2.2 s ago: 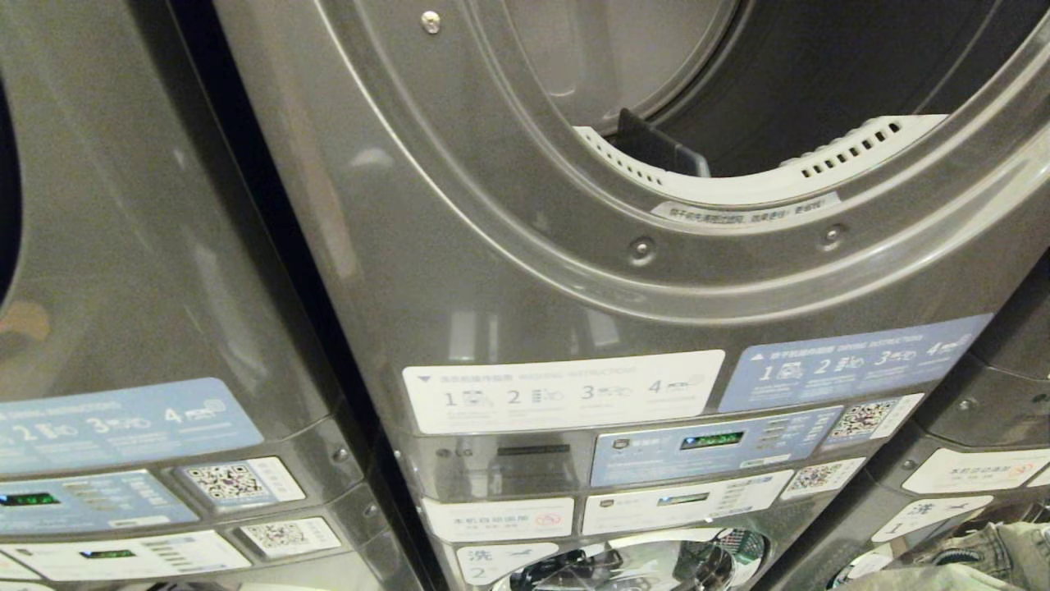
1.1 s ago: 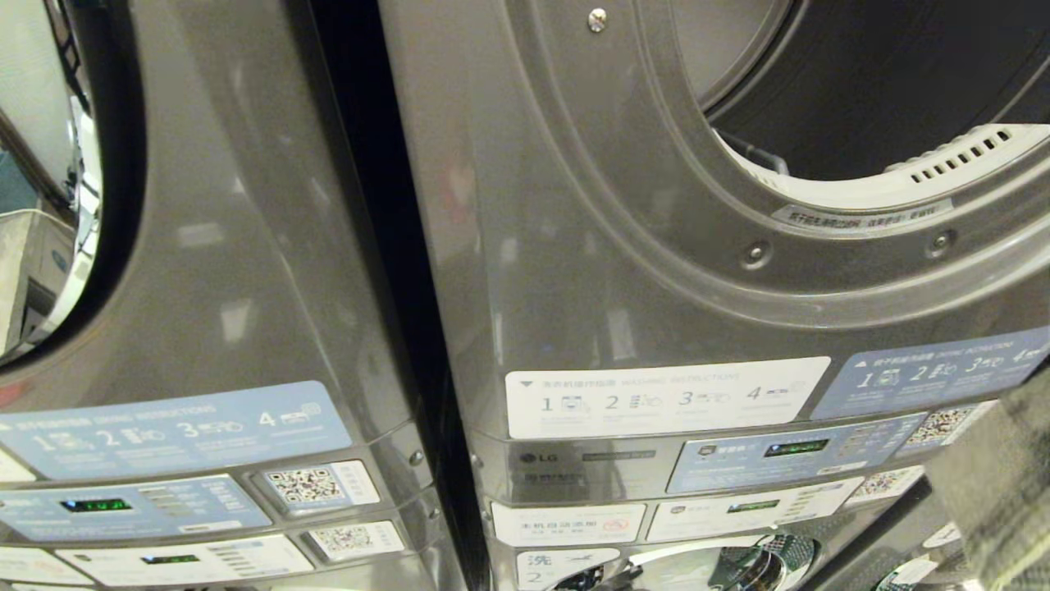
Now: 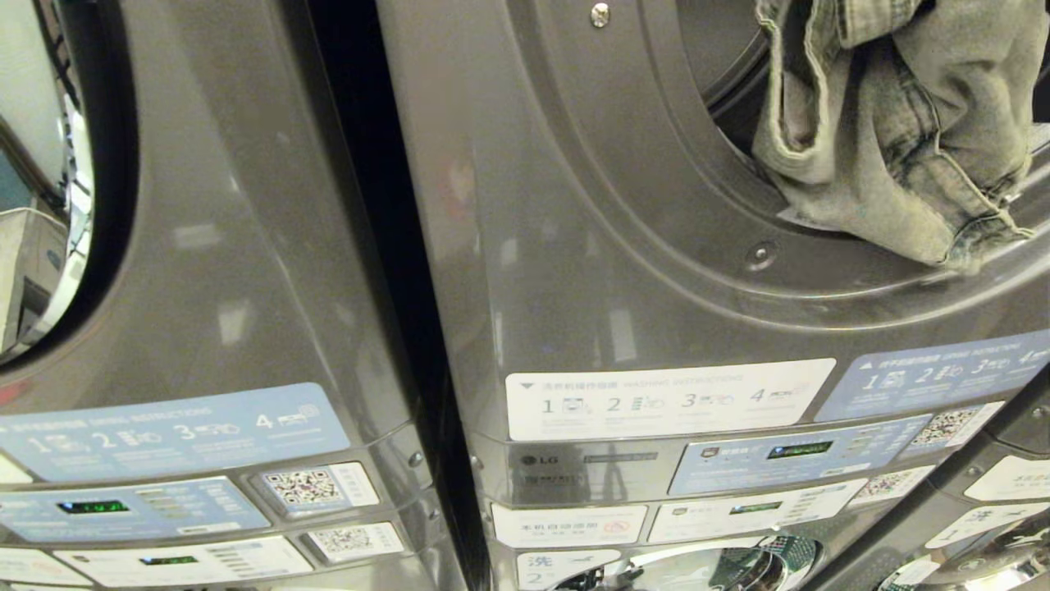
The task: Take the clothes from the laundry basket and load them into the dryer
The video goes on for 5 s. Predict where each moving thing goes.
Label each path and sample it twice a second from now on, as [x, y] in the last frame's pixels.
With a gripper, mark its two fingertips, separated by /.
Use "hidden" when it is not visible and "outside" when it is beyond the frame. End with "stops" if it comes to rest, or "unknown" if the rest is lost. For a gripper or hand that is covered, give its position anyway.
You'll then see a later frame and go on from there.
grey denim jeans: [894, 115] [912, 92] [930, 69] [889, 69] [835, 74] [793, 83] [785, 99] [770, 115] [760, 136] [762, 141] [765, 148]
robot's right gripper: outside outside outside outside outside outside outside [766, 17]/outside [778, 44]/[863, 13] [836, 30]/[895, 10] [942, 133]/[945, 132]

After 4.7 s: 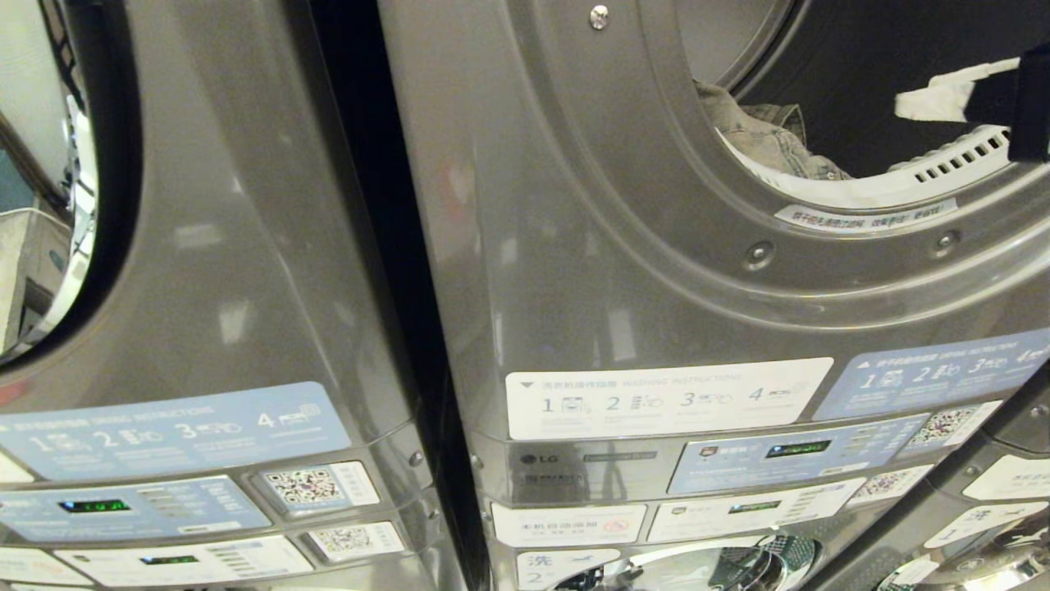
robot's right gripper: [894, 75]/[918, 65] [939, 195]/[942, 193] [998, 274]/[1002, 272] outside outside outside outside stops

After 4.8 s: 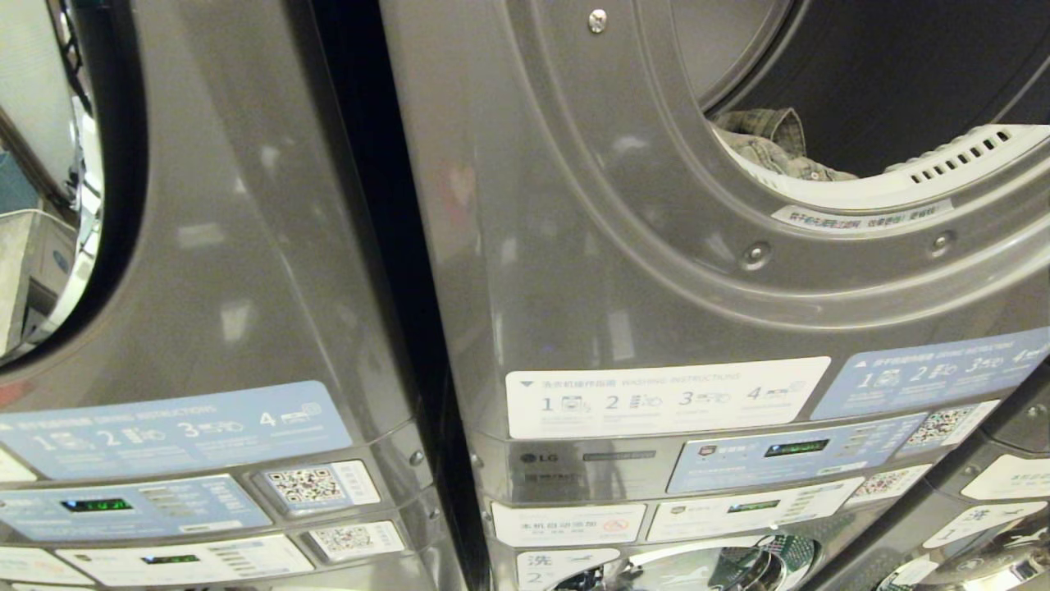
grey denim jeans: [768, 151] [746, 137] [732, 130] [684, 126] [599, 127] [537, 125] [517, 118] [497, 110] [487, 103] [492, 99] [494, 97]
round glass dryer door: hidden hidden hidden [1045, 99] [1025, 102] [993, 105] [971, 99] [949, 94] [932, 89] [925, 84] [922, 82]

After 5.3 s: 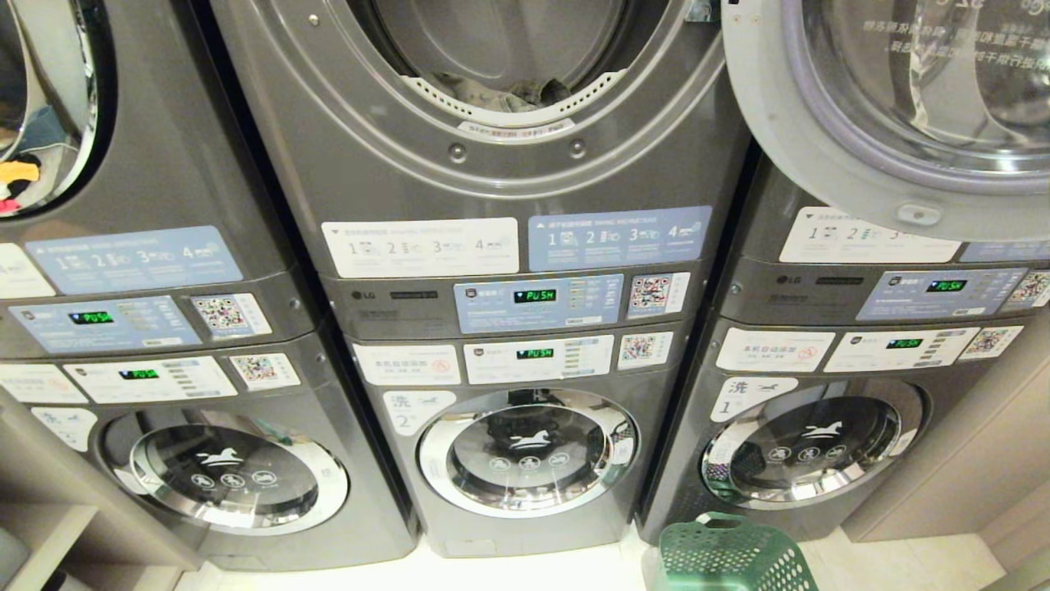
round glass dryer door: [922, 82] [922, 82] [922, 82] [922, 82] [922, 82] [922, 82] [918, 84] [906, 96] [824, 94] [682, 75] [540, 55]

